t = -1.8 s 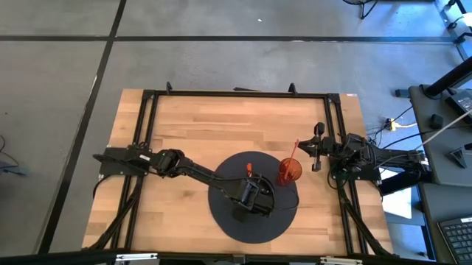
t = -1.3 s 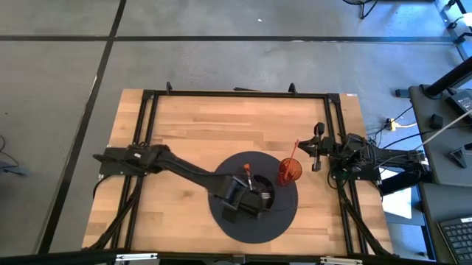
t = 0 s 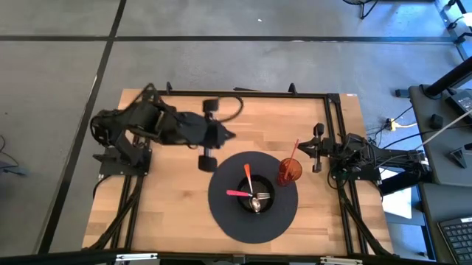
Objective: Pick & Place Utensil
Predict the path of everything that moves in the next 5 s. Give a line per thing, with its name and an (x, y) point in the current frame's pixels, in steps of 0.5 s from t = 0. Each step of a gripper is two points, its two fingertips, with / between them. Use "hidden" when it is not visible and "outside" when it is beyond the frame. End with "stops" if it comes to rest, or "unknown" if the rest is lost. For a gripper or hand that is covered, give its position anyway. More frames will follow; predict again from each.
robot's left gripper: (235, 135)/(235, 135) (196, 116)/(196, 116) (175, 131)/(175, 131) (185, 146)/(185, 146) (188, 155)/(188, 155) stops
robot's right gripper: (295, 146)/(295, 145) (295, 146)/(295, 145) (296, 145)/(296, 145) (301, 157)/(301, 157) (298, 151)/(298, 151) stops

